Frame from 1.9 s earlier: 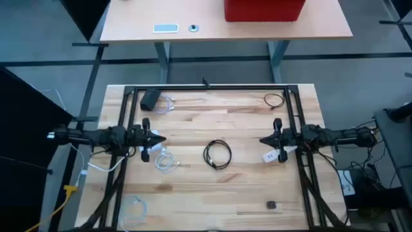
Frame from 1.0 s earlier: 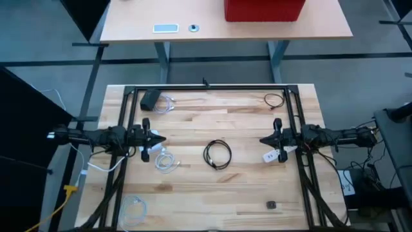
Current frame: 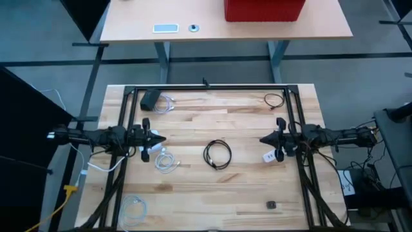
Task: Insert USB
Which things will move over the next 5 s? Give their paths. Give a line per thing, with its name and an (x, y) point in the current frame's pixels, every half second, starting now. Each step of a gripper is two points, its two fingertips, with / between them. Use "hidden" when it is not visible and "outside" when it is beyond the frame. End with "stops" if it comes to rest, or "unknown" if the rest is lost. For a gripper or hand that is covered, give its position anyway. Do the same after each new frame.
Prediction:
right gripper: (259, 140)/(259, 141) (255, 144)/(255, 146) (241, 148)/(242, 150) (222, 150)/(222, 152) (217, 150)/(218, 152) (217, 154)/(218, 156) (217, 158)/(218, 160) (229, 169)/(231, 175) (252, 187)/(260, 198) (263, 195)/(271, 206) (266, 198)/(273, 207)

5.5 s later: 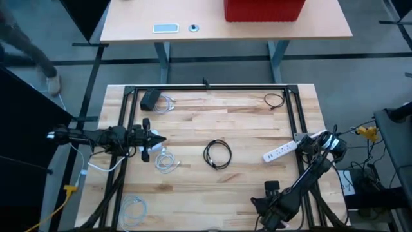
small black USB charger: hidden hidden (252, 194) (248, 187) (240, 175) (242, 164) (246, 158) (248, 158) (248, 159) (248, 160) (244, 162)
left gripper: (166, 138)/(166, 139) (166, 138)/(166, 139) (166, 138)/(166, 139) (167, 137)/(167, 138) (170, 135)/(170, 137) (185, 140)/(184, 146) (205, 153)/(202, 160) (212, 161)/(209, 166) (211, 161)/(208, 165) (210, 160)/(208, 162) (214, 159)/(214, 161)
right gripper: (268, 201)/(274, 209) (261, 197)/(266, 204) (253, 192)/(258, 200) (246, 183)/(249, 191) (238, 171)/(241, 179) (241, 159)/(242, 168) (246, 154)/(247, 163) (247, 154)/(249, 163) (248, 155)/(249, 164) (247, 156)/(248, 165) (242, 158)/(244, 167)

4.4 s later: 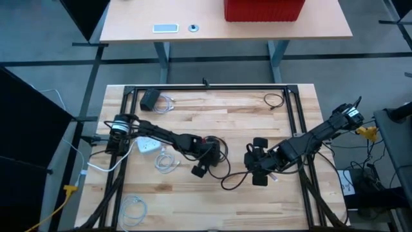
black coiled USB cable: (214, 151) (216, 151) (215, 150) (211, 145) (207, 138) (200, 142) (194, 147) (191, 150) (197, 146) (201, 140) (201, 138)
small black USB charger: (248, 160) (245, 162) (241, 162) (236, 159) (234, 153) (230, 159) (227, 165) (221, 160) (217, 149) (216, 145) (214, 140)
left gripper: (209, 160)/(207, 162) (213, 159)/(213, 161) (216, 156)/(216, 159) (216, 151)/(216, 153) (214, 144)/(214, 146) (207, 147)/(207, 149) (200, 150)/(200, 152) (198, 153)/(198, 155) (203, 150)/(203, 152) (206, 143)/(206, 145) (206, 139)/(206, 141)
right gripper: (248, 155)/(249, 164) (243, 157)/(245, 167) (238, 158)/(241, 168) (234, 155)/(238, 164) (231, 148)/(235, 158) (227, 155)/(233, 163) (224, 162)/(230, 168) (219, 157)/(224, 164) (215, 144)/(219, 152) (214, 141)/(217, 149) (212, 136)/(215, 145)

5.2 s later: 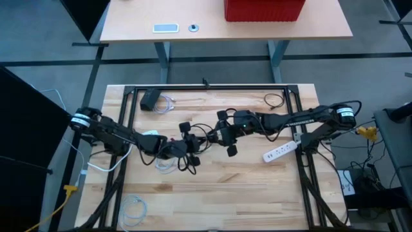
black coiled USB cable: (201, 138) (199, 138) (200, 139) (197, 139) (196, 139) (196, 139) (196, 139) (196, 139) (195, 140) (194, 141) (178, 139)
left gripper: (206, 138)/(206, 140) (206, 135)/(207, 137) (207, 135)/(208, 137) (206, 135)/(207, 137) (205, 135)/(206, 137) (205, 135)/(205, 137) (205, 136)/(206, 138) (206, 136)/(207, 138) (207, 135)/(208, 137) (205, 135)/(206, 137) (190, 132)/(190, 134)
right gripper: (210, 133)/(213, 142) (211, 131)/(214, 140) (211, 131)/(214, 140) (210, 131)/(213, 140) (210, 131)/(213, 140) (211, 131)/(214, 140) (211, 132)/(214, 141) (212, 132)/(214, 141) (213, 133)/(216, 143) (213, 135)/(218, 145) (208, 142)/(214, 151)

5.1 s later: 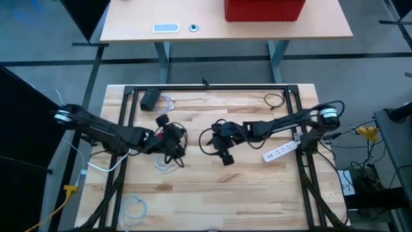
black coiled USB cable: (173, 138) (168, 141) (176, 142) (187, 144) (178, 139) (188, 143) (199, 142) (205, 142) (200, 140) (200, 138) (198, 135)
small black USB charger: hidden hidden hidden (225, 143) (227, 145) (224, 147) (219, 150) (215, 151) (213, 149) (215, 148) hidden
left gripper: (185, 130)/(185, 132) (181, 147)/(181, 149) (187, 151)/(186, 153) (194, 147)/(194, 149) (192, 144)/(191, 146) (199, 147)/(198, 149) (202, 145)/(202, 147) (204, 144)/(204, 146) (205, 144)/(205, 146) (208, 138)/(209, 140) (207, 135)/(207, 137)
right gripper: (207, 144)/(212, 153) (198, 149)/(204, 158) (203, 147)/(209, 156) (219, 145)/(222, 154) (222, 147)/(225, 157) (222, 147)/(226, 157) (223, 146)/(227, 157) (222, 145)/(227, 156) (216, 145)/(222, 154) (213, 143)/(218, 151) (215, 139)/(220, 147)

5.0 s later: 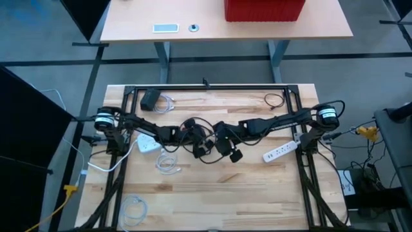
black coiled USB cable: (198, 135) (201, 139) (202, 138) (202, 138) (204, 139) (204, 139) (204, 139) (203, 139) (204, 144) (205, 148) (204, 148)
left gripper: (207, 135)/(207, 137) (211, 141)/(211, 143) (211, 140)/(211, 142) (210, 141)/(210, 143) (211, 143)/(211, 144) (211, 143)/(211, 145) (211, 144)/(211, 146) (210, 144)/(210, 148) (209, 150)/(208, 153) (208, 154)/(208, 156) (211, 149)/(211, 151)

